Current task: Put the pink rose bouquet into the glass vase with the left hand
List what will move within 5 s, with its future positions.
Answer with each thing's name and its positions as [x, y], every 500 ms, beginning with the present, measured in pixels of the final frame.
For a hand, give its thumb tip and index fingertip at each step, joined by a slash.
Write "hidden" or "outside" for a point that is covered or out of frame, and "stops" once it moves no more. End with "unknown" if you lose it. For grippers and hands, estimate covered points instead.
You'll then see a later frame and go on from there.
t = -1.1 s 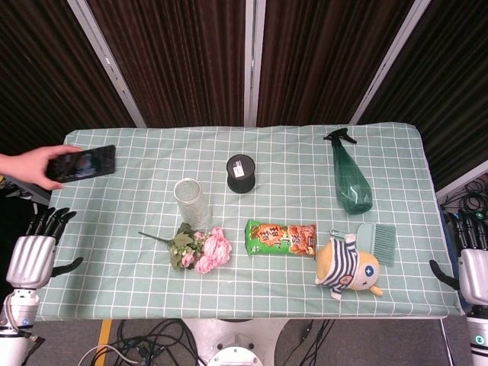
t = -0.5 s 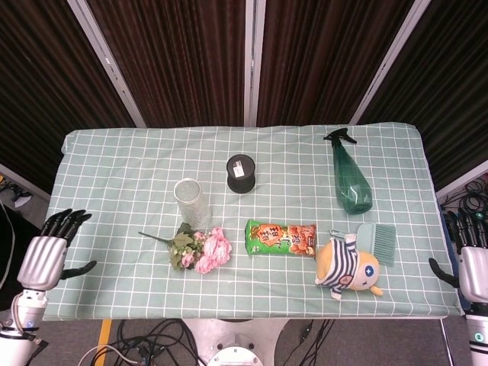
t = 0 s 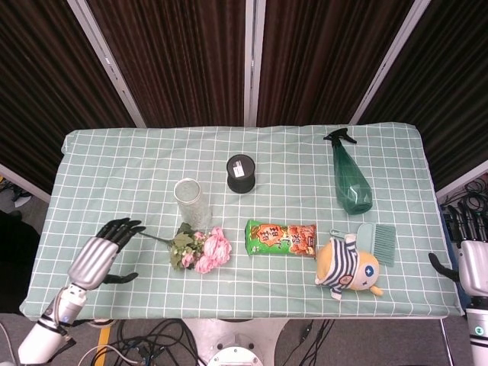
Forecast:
pink rose bouquet: [194, 249] [194, 249] [194, 249] [194, 249] [194, 249] [190, 252] [181, 259] [149, 244] [104, 190] [115, 145] [161, 133]
left robot hand: [137, 274]/[145, 228] [182, 283]/[199, 236] [204, 284]/[223, 240] [207, 278]/[226, 236] [213, 276]/[233, 236] [212, 271]/[229, 234] [209, 264]/[215, 244] [177, 241]/[180, 223] [123, 182]/[120, 162] [125, 125]/[112, 112] [168, 107]/[156, 93]
right robot hand: [430, 255]/[448, 207] [429, 252]/[446, 204] [429, 253]/[446, 204] [432, 254]/[452, 207] [435, 255]/[455, 208] [435, 255]/[455, 209] [435, 255]/[456, 209] [435, 256]/[457, 209] [434, 257]/[456, 210] [436, 257]/[458, 211] [440, 258]/[462, 212]

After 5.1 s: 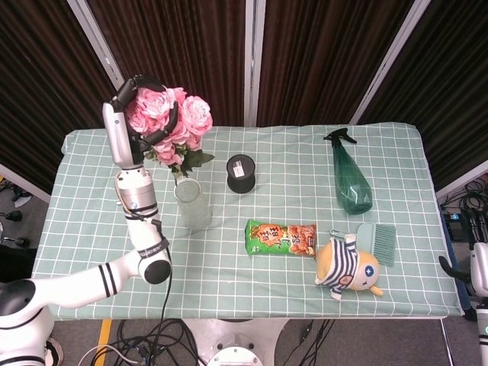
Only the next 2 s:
pink rose bouquet: [170, 130] [181, 140] [183, 161] [187, 163] [187, 163]
left robot hand: [176, 103]/[165, 89] [186, 112]/[176, 99] [184, 142]/[166, 120] [159, 154]/[124, 119] [120, 158]/[79, 120]

